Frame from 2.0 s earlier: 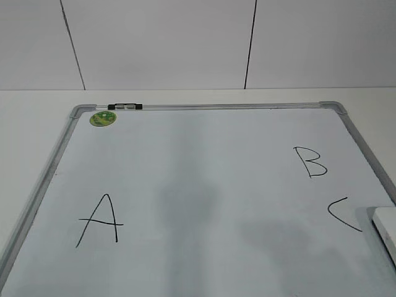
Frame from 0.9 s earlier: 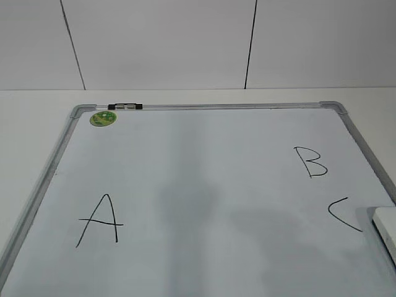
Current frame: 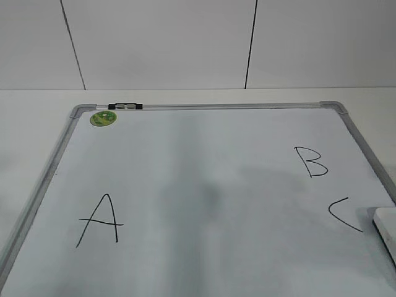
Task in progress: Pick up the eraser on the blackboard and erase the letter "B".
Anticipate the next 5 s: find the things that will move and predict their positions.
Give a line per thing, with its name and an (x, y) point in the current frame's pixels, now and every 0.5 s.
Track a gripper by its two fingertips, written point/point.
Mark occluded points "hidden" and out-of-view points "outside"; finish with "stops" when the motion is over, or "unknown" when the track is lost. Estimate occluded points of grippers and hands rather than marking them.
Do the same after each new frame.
robot's left gripper: outside outside (50, 110)/(65, 110) (75, 113)/(88, 113) (82, 138)/(94, 139) (85, 145)/(94, 145) (88, 145)/(89, 145) stops
robot's right gripper: outside outside outside outside outside outside outside outside outside (394, 246)/outside (389, 253)/outside

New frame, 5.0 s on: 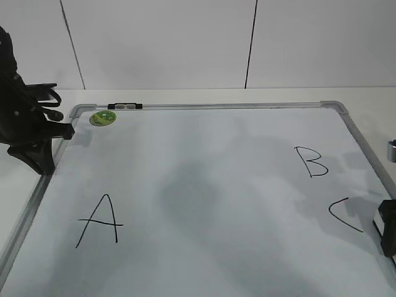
white board eraser: (394, 235) (394, 235) (394, 235) (394, 236) (395, 236) (394, 225) (394, 214) (369, 181) (336, 140) (324, 146) (311, 152)
robot's right gripper: (389, 253)/outside (391, 252)/outside (391, 252)/outside (393, 252)/outside (394, 255)/outside (394, 255)/outside (395, 236)/outside (374, 160)/outside (320, 132)/(351, 134) (313, 143)/(343, 142) (310, 153)/(339, 153)

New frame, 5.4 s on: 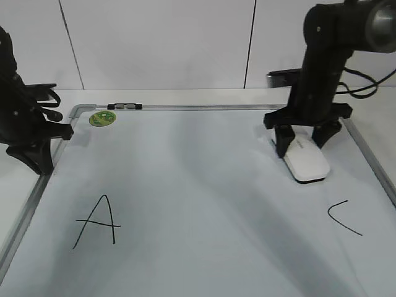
white board eraser: (301, 157) (281, 160) (329, 152) (330, 150) (327, 145) (325, 140) (322, 134) (343, 142) (360, 148) (360, 153) (358, 159)
robot's right gripper: (278, 160)/(305, 156) (258, 163)/(285, 159) (311, 152)/(340, 153) (306, 152)/(335, 151) (235, 162)/(261, 157) (230, 144)/(257, 139) (296, 127)/(327, 128) (338, 128)/(371, 129) (338, 142)/(369, 142) (340, 146)/(372, 145) (337, 159)/(367, 159)

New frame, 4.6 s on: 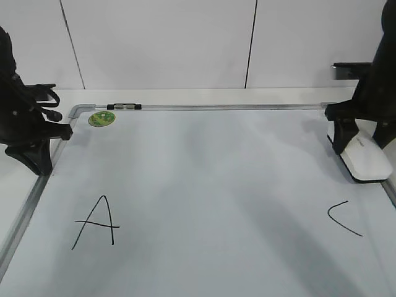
white board eraser: (360, 154) (357, 160) stops
robot's left gripper: (87, 146)/(89, 146) (87, 146)/(89, 146) (87, 146)/(89, 146) (87, 146)/(89, 146) (88, 146)/(89, 146) (88, 146)/(89, 146) (88, 146)/(89, 146) (88, 146)/(89, 146) (84, 146)/(96, 147) (68, 132)/(84, 134) (54, 112)/(69, 114)
robot's right gripper: (339, 150)/(370, 149) (338, 159)/(368, 159) (337, 159)/(368, 158) (337, 159)/(368, 158) (337, 159)/(368, 158) (336, 160)/(372, 159) (333, 149)/(369, 149) (340, 123)/(376, 123) (359, 69)/outside (383, 24)/outside outside

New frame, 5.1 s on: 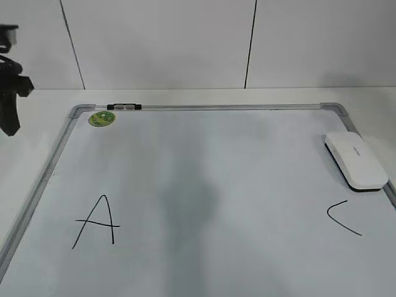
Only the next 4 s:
robot's left gripper: (49, 101)/(65, 103) (5, 41)/(24, 43) outside outside stops

